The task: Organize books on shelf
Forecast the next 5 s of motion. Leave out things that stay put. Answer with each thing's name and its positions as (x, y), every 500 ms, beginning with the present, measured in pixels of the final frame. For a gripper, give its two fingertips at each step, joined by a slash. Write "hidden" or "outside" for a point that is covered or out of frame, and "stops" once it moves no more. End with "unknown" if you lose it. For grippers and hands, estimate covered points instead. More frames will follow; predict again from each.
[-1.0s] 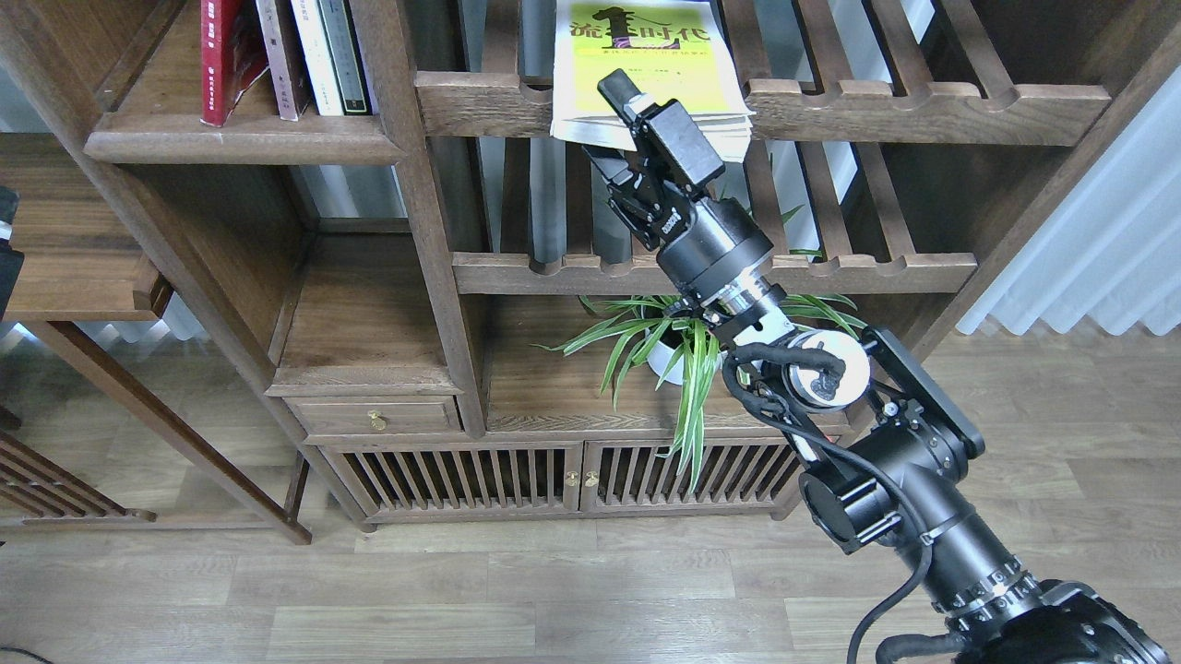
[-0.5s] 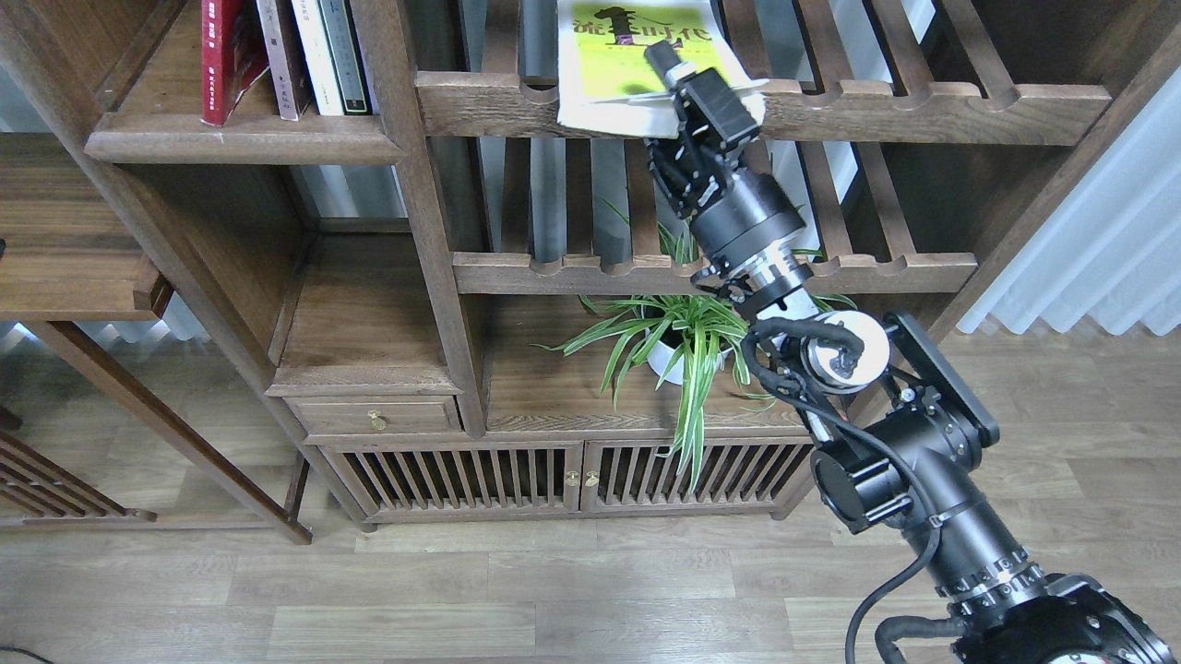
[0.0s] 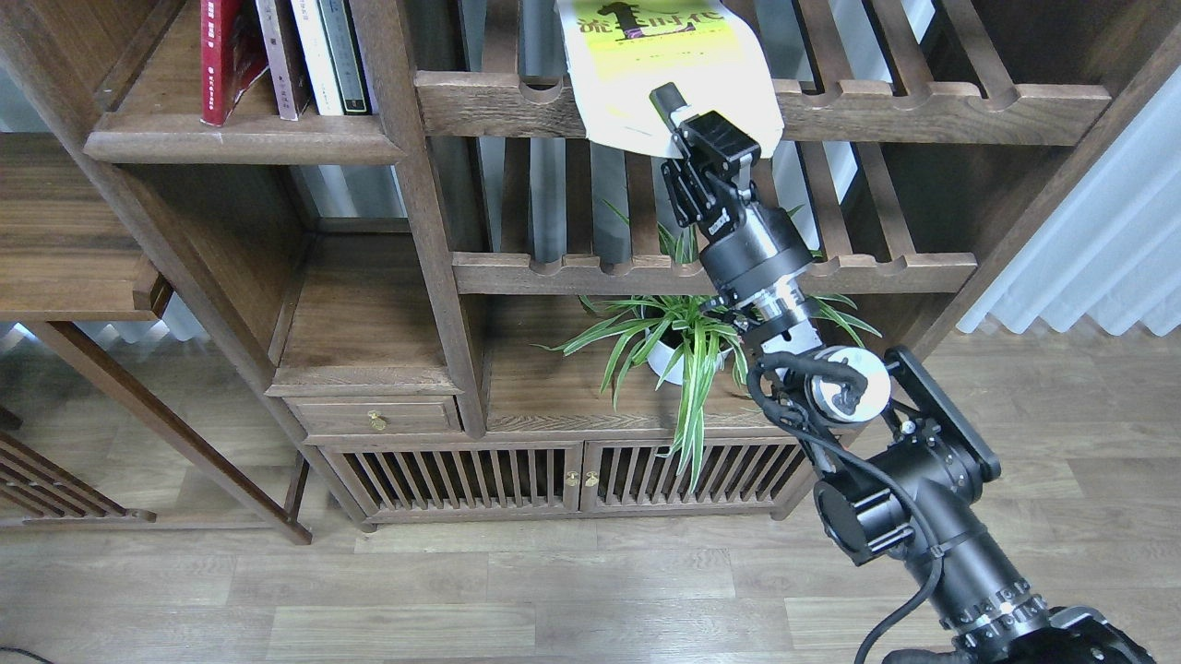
yellow-green and white book: (664, 59) (548, 192) (511, 420) (511, 463) (485, 517) (498, 542) (505, 539) (394, 530) (241, 461) (49, 301) (9, 9)
robot's left gripper: outside/(10, 189) outside/(1, 195) (56, 387)/(172, 404) (243, 453)/(337, 462) (361, 479)/(446, 497) (429, 497)/(459, 506) (454, 504)/(457, 505) (338, 503)/(342, 504) (141, 430)/(145, 432) outside outside
robot's right gripper: (655, 92)/(651, 94) (553, 268)/(548, 271) (523, 439)/(518, 443) (519, 485)/(515, 490) (492, 542)/(488, 547) (485, 568)/(482, 573) (482, 574)/(475, 585) (543, 531)/(491, 609) (557, 511)/(506, 584) (557, 519)/(507, 592) (558, 524)/(508, 597)

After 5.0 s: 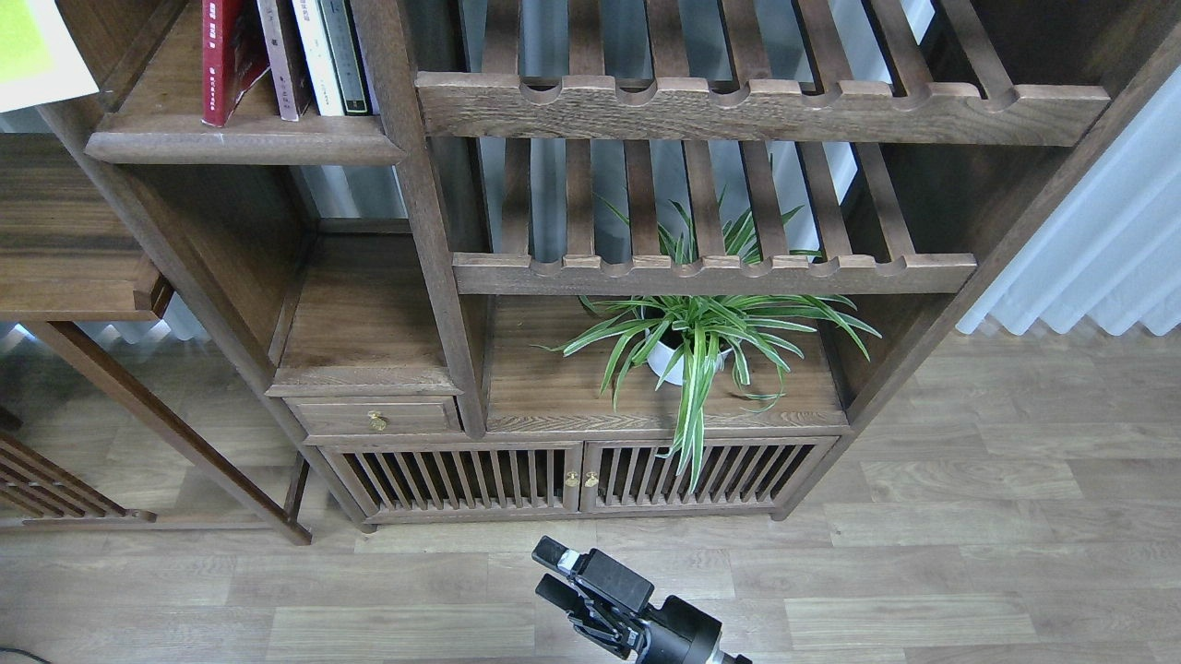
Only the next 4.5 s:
yellow-green and white book: (9, 9) (4, 4) (68, 2) hidden (118, 2) (180, 4) (207, 5) (192, 7) stops
robot's left gripper: outside outside outside outside outside outside outside outside outside outside/(165, 41)

